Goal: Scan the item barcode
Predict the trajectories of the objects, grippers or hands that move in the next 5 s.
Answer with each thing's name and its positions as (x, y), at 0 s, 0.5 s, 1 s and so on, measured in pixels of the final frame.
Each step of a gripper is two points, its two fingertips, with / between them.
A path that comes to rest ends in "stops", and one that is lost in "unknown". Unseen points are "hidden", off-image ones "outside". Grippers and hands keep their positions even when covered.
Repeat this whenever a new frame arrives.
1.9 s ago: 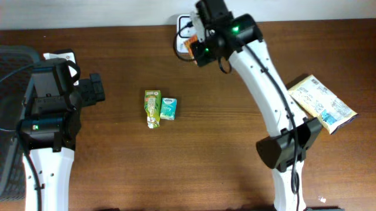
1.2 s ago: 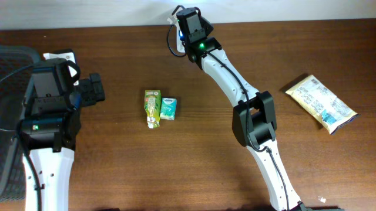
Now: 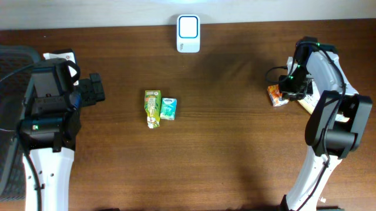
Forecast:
teal tissue pack: (168, 109) (168, 109) (168, 109) (187, 102) (186, 96) (186, 89) (188, 80) (198, 69) (216, 50) (198, 13) (189, 19)
robot's right gripper: (282, 97)/(287, 97) (191, 80)/(195, 80) (160, 113)/(163, 112) (182, 98)/(185, 97) (202, 81)/(205, 81) (186, 95)/(188, 96) (192, 80)/(192, 80) (197, 74)/(197, 74) (224, 60)/(224, 60) (200, 10)/(201, 10) (195, 21)/(195, 20)

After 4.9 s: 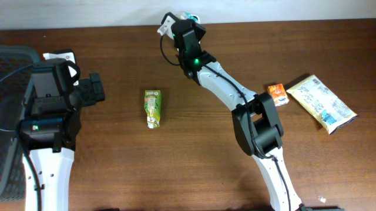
teal tissue pack: (189, 19) hidden hidden (256, 104) (274, 93) (280, 92) stops
green snack pouch: (153, 108) (153, 108) (153, 108) (153, 108) (153, 108) (153, 108) (153, 109) (156, 109) (176, 92) (208, 64) (206, 28)
robot's right gripper: (190, 20)/(190, 20) (191, 26)/(191, 25) (201, 68)/(201, 68) (268, 102)/(268, 102) (282, 91)/(282, 91) (271, 61)/(291, 71) (143, 109)/(162, 104) (156, 122)/(165, 119) (164, 118)/(165, 118) (217, 74)/(217, 74) (217, 52)/(217, 52)

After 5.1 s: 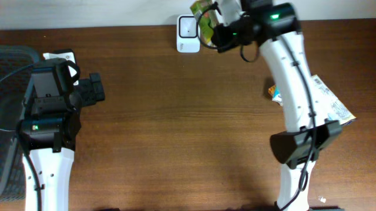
small orange packet: (280, 94) (280, 94) (280, 94) (280, 94) hidden hidden hidden hidden hidden (296, 101) (296, 101)
teal tissue pack: (283, 92) (283, 92) (283, 92) (283, 92) (285, 94) (288, 96) hidden hidden hidden (299, 106) (299, 106)
green snack pouch: (204, 21) (198, 12) (199, 15) (200, 18) hidden (272, 85) (278, 84) stops
robot's left gripper: (54, 85)/(92, 78) (54, 85)/(92, 78) (54, 85)/(92, 78) (54, 85)/(92, 78) (54, 85)/(92, 78) (54, 85)/(92, 78) (54, 85)/(92, 78) (54, 85)/(92, 78) (54, 85)/(92, 78) (61, 95)/(97, 88) (87, 127)/(119, 124)
robot's right gripper: (212, 36)/(213, 36) (207, 21)/(207, 21) (208, 24)/(208, 24) (208, 29)/(208, 29) (250, 83)/(251, 82) (263, 92)/(284, 100) (256, 103)/(291, 93) (274, 88)/(312, 82) (256, 130)/(287, 124) stops

